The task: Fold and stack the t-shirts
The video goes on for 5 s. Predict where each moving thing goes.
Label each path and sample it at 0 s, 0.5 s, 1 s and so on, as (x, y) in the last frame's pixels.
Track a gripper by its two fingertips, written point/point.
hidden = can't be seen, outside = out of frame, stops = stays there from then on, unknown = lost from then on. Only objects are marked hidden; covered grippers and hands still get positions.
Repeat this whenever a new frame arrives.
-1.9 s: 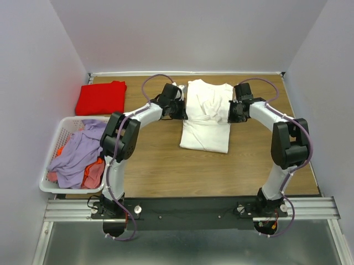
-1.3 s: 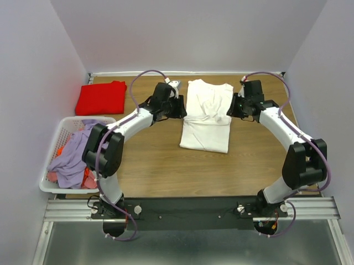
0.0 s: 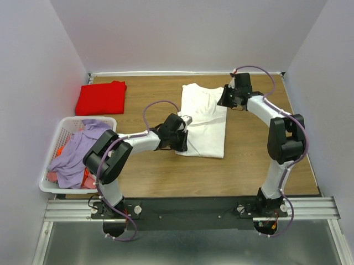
white t-shirt: (202, 121) (202, 122) (201, 123) (200, 124) (199, 126) (199, 126) (198, 127) (197, 128) (195, 132) stops
robot's left gripper: (186, 149)/(187, 149) (185, 151)/(186, 151) (185, 152)/(185, 152) (178, 154)/(183, 155) (166, 149)/(175, 150) (164, 157)/(172, 158) (168, 156)/(172, 157) (164, 154)/(164, 154) (163, 161)/(164, 161) (159, 152)/(165, 152) (167, 151)/(168, 151)
robot's right gripper: (218, 104)/(218, 104) (198, 133)/(199, 133) (187, 123)/(188, 123) (201, 111)/(204, 112) (215, 144)/(222, 147) (214, 160)/(220, 165) (211, 158)/(216, 163) (217, 161)/(217, 161) (218, 167)/(219, 168) (214, 141)/(218, 143) (211, 129)/(215, 131)

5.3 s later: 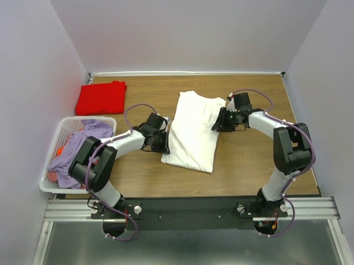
robot's left gripper: (169, 153)/(170, 153) (169, 153)/(170, 153) (169, 153)/(170, 153) (169, 153)/(170, 153) (169, 154)/(169, 154) (169, 154)/(169, 154) (169, 154)/(169, 154) (168, 154)/(169, 154) (165, 156)/(170, 156) (154, 153)/(167, 153) (151, 161)/(163, 161)
robot's right gripper: (212, 129)/(216, 130) (207, 126)/(211, 126) (206, 129)/(209, 129) (208, 128)/(208, 128) (213, 123)/(213, 123) (214, 123)/(217, 123) (214, 123)/(217, 124) (214, 139)/(216, 140) (223, 133)/(226, 135) (217, 155)/(224, 160) (207, 166)/(214, 173)

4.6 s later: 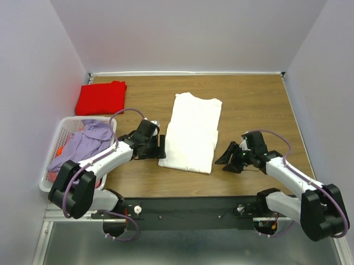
white t-shirt: (192, 134) (192, 134) (192, 134) (192, 134) (192, 134) (191, 139) (191, 147) (191, 138) (192, 128) (193, 123) (192, 128)
robot's left gripper: (152, 156)/(165, 157) (151, 161)/(163, 161) (152, 161)/(164, 161) (154, 162)/(165, 162) (162, 163)/(166, 163) (166, 164)/(166, 164) (163, 178)/(163, 178) (162, 150)/(162, 150) (166, 122)/(166, 122) (172, 108)/(172, 108) (163, 140)/(163, 140)
robot's right gripper: (216, 162)/(223, 168) (205, 166)/(211, 172) (207, 170)/(207, 171) (208, 171)/(208, 171) (208, 171)/(208, 171) (208, 171)/(208, 171) (215, 183)/(215, 183) (213, 157)/(213, 157) (218, 130)/(218, 130) (219, 119)/(219, 119) (216, 149)/(216, 149)

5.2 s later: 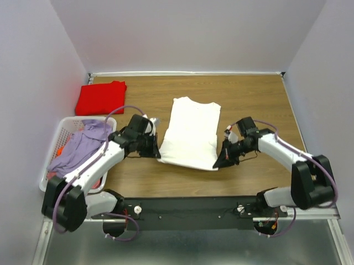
white t-shirt: (191, 135) (189, 156) (189, 149) (189, 147) (189, 145) (189, 144) (189, 144) (189, 143) stops
robot's left gripper: (160, 156)/(160, 156) (160, 177)/(160, 177) (162, 153)/(162, 153) (161, 138)/(161, 138) (166, 129)/(166, 129) (160, 127)/(167, 126) (166, 116)/(172, 116) (181, 129)/(181, 129) (175, 118)/(177, 118) (175, 124)/(176, 124) (172, 135)/(172, 135)
robot's right gripper: (214, 167)/(214, 167) (219, 184)/(219, 184) (214, 156)/(214, 156) (216, 141)/(216, 141) (216, 134)/(216, 134) (214, 129)/(217, 130) (215, 114)/(220, 116) (202, 131)/(205, 133) (209, 116)/(212, 119) (200, 117)/(202, 119) (208, 122)/(210, 125)

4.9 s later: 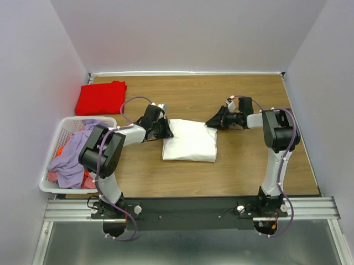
white t-shirt: (190, 141) (187, 141) (187, 141) (187, 141) (187, 140) (185, 139) stops
robot's left gripper: (172, 136)/(172, 136) (168, 135)/(173, 134) (170, 148)/(170, 148) (165, 150)/(166, 150) (170, 124)/(171, 123) (166, 123)/(166, 123) (152, 113)/(164, 110) (128, 127)/(143, 122) (125, 134)/(140, 129) (132, 135)/(147, 131) (149, 143)/(161, 138)
robot's right gripper: (207, 124)/(208, 126) (212, 116)/(213, 118) (196, 147)/(198, 150) (206, 147)/(208, 150) (201, 117)/(203, 120) (208, 120)/(209, 123) (211, 115)/(215, 117) (169, 149)/(176, 146) (154, 156)/(160, 152) (164, 155)/(164, 155) (163, 150)/(163, 150)

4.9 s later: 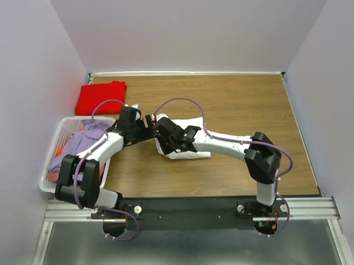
white t-shirt: (183, 139) (183, 139) (183, 140) (183, 140) (184, 140) (185, 141) (185, 143) (184, 144) (175, 133) (162, 116) (141, 101)
robot's left gripper: (145, 138)/(158, 134) (144, 136)/(156, 131) (132, 135)/(145, 130) (127, 139)/(141, 134) (129, 140)/(143, 135) (146, 142)/(158, 136) (153, 146)/(164, 140) (158, 147)/(169, 141) (162, 140)/(162, 140) (149, 107)/(149, 107) (124, 82)/(124, 82)
robot's right gripper: (163, 149)/(163, 149) (163, 156)/(163, 156) (156, 161)/(164, 156) (160, 161)/(166, 155) (166, 158)/(166, 158) (173, 162)/(173, 162) (167, 155)/(167, 155) (164, 155)/(164, 155) (162, 154)/(162, 154) (165, 158)/(178, 151) (183, 157)/(200, 152)

